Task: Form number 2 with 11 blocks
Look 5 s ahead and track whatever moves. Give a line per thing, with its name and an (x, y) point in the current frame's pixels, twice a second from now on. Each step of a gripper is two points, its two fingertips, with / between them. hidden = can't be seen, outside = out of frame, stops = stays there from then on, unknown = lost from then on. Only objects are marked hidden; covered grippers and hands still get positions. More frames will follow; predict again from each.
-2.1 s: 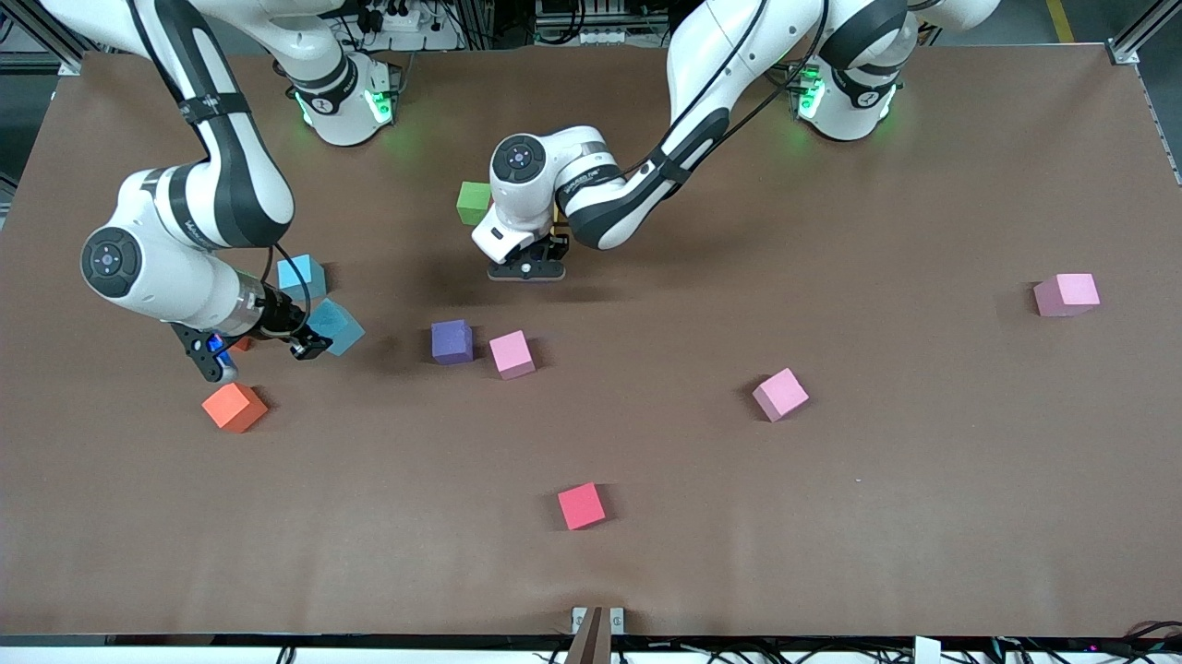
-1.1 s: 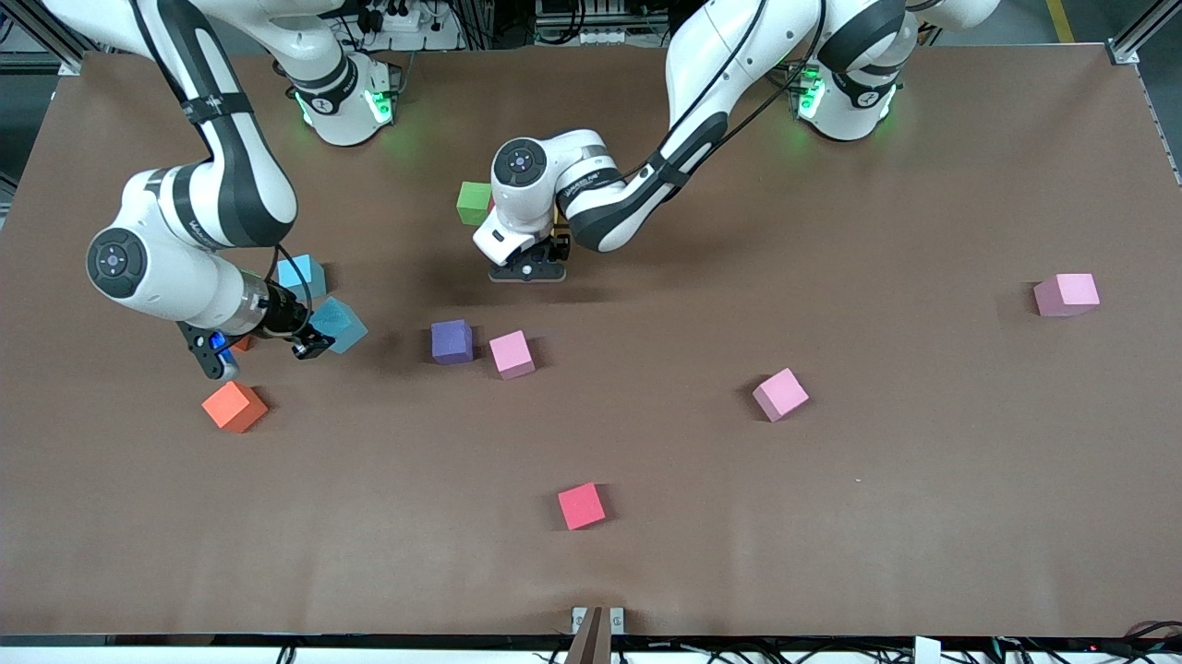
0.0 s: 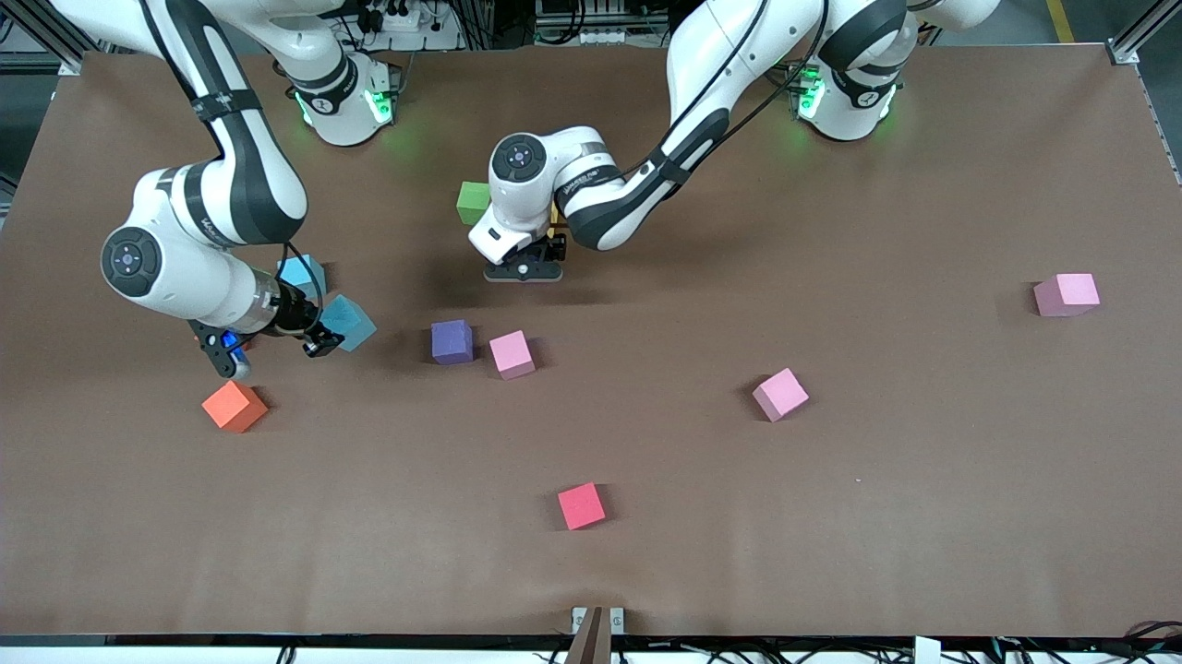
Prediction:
teal block: (347, 323) (360, 318) (385, 309) (421, 303) (435, 293) (443, 285) (461, 276) (473, 270) (480, 267) (490, 263) (493, 262)
robot's left gripper: (503, 262)/(543, 262) (505, 252)/(549, 252) (535, 237)/(589, 235) (604, 227)/(667, 226) (678, 226)/(747, 227) (752, 195)/(829, 196) (792, 188)/(871, 188) (814, 158)/(897, 160) stops
robot's right gripper: (324, 317)/(339, 339) (334, 312)/(350, 334) (363, 303)/(377, 325) (400, 295)/(411, 319) (422, 281)/(429, 306) (427, 272)/(428, 297) (449, 259)/(450, 284) (459, 256)/(459, 280) (469, 254)/(468, 278) (479, 248)/(477, 272) (482, 247)/(480, 270)

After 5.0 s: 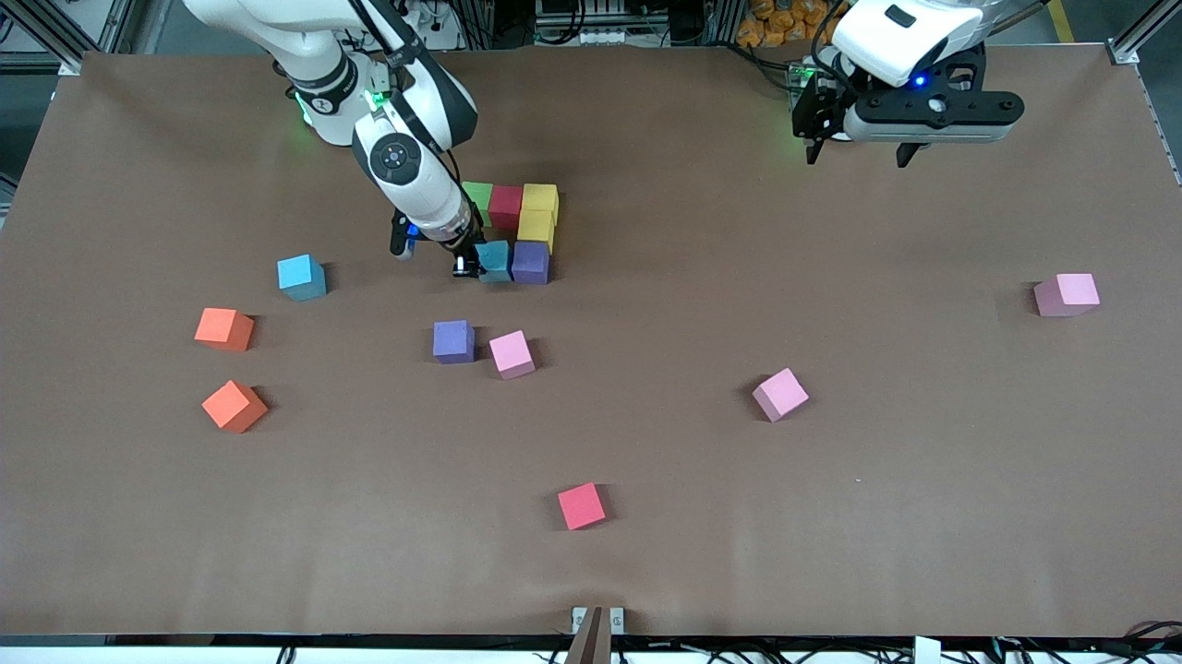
robot's left gripper: (811, 160)/(894, 162) (811, 160)/(894, 162) (810, 160)/(892, 162) (799, 164)/(880, 167) (757, 169)/(834, 177) (732, 157)/(806, 168) (714, 159)/(787, 173) (717, 167)/(790, 180) (692, 222)/(761, 238) (623, 285)/(685, 309) (573, 315)/(628, 344)
robot's right gripper: (482, 247)/(480, 270) (483, 247)/(480, 270) (483, 247)/(481, 270) (486, 246)/(484, 269) (486, 244)/(484, 270) (484, 234)/(481, 276) (480, 235)/(478, 278) (461, 253)/(458, 296) (434, 277)/(436, 322) (399, 294)/(413, 339) (358, 312)/(385, 349)

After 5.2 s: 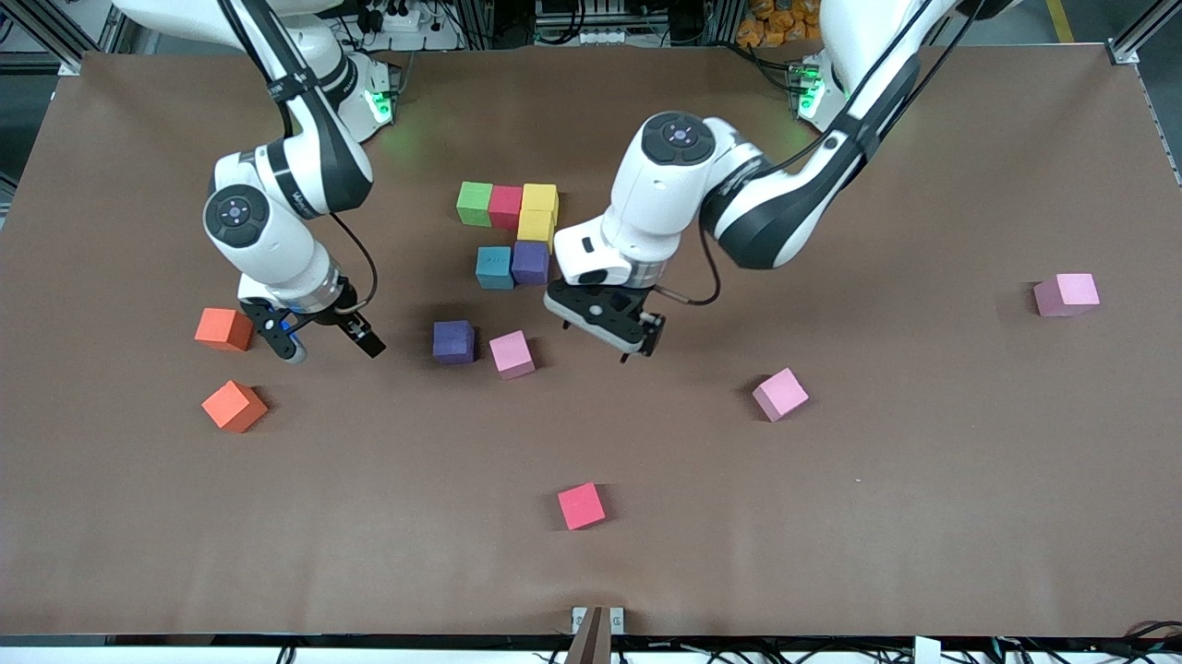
teal block: hidden (301, 278) (301, 278) (301, 278) (301, 278) (301, 278) (303, 278) (303, 280) (302, 280) (311, 280) (340, 279)
robot's left gripper: (568, 327)/(620, 358) (548, 343)/(596, 376) (601, 365)/(652, 397) (634, 366)/(687, 395) (681, 337)/(737, 361) (739, 323)/(803, 342) (829, 332)/(904, 339) (842, 314)/(916, 315) (855, 305)/(932, 305) stops
robot's right gripper: (347, 314)/(377, 349) (302, 320)/(346, 342) (254, 329)/(305, 336) (215, 335)/(267, 331) (219, 332)/(269, 326) (253, 311)/(301, 302) (269, 297)/(315, 282) (275, 290)/(319, 275) (277, 287)/(308, 277) (295, 280)/(323, 282) (322, 275)/(344, 285)

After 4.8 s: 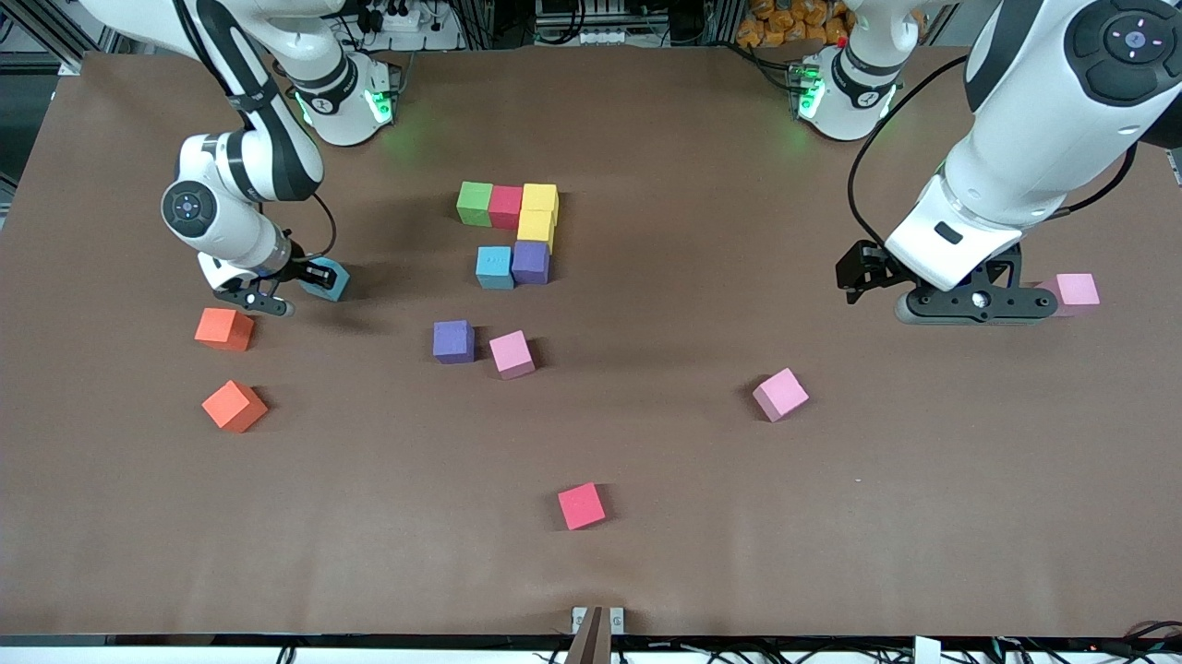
teal block: (325, 278) (358, 281) (389, 284) (421, 279) (440, 271) (451, 268) (451, 269) (458, 265) stops
robot's right gripper: (305, 276)/(329, 283) (339, 274)/(356, 290) (375, 272)/(383, 294) (411, 266)/(414, 290) (433, 255)/(435, 279) (441, 252)/(442, 276) (442, 255)/(441, 279) (451, 250)/(450, 273) stops

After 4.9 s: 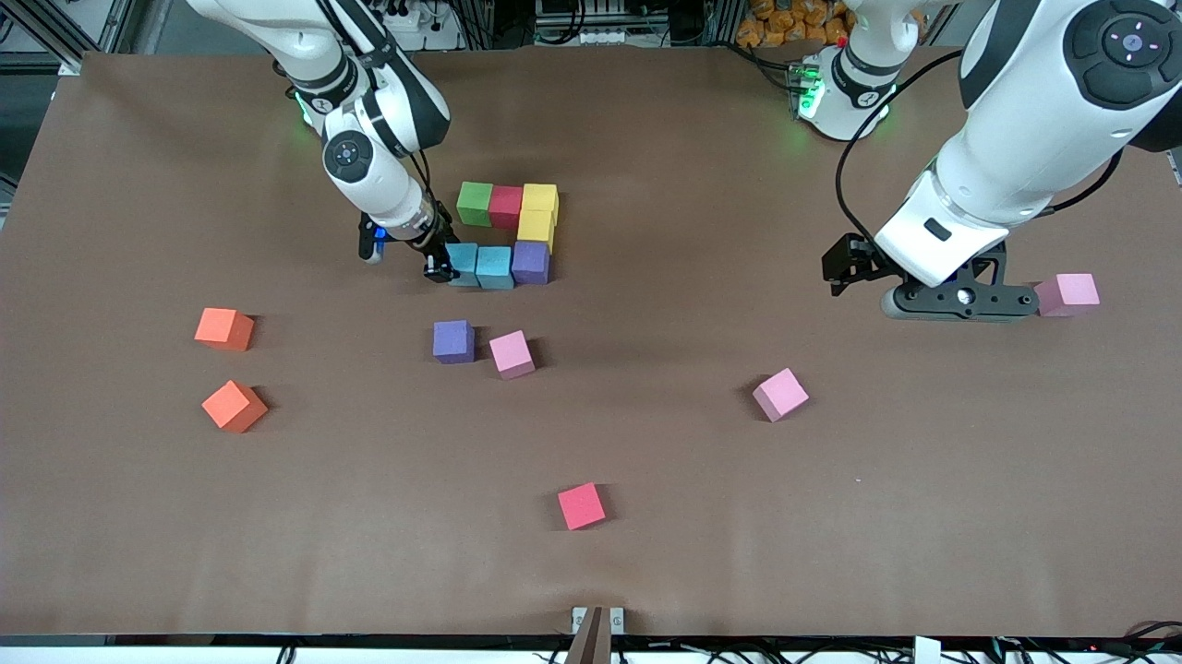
robot's left gripper: (836, 290)/(910, 293) (834, 290)/(908, 292) (834, 290)/(908, 292) (825, 292)/(898, 295) (773, 315)/(840, 316) (730, 352)/(793, 352) (636, 354)/(693, 346) (603, 344)/(657, 329) (625, 362)/(677, 344) (637, 366)/(692, 353) (692, 367)/(752, 371)
robot's right gripper: (454, 244)/(453, 274) (452, 237)/(452, 279) (451, 243)/(452, 285) (416, 261)/(425, 302) (361, 283)/(379, 323) (306, 298)/(333, 331) (252, 302)/(293, 324) (210, 302)/(259, 315) (181, 302)/(232, 307) (186, 320)/(237, 321) (247, 335)/(299, 332)

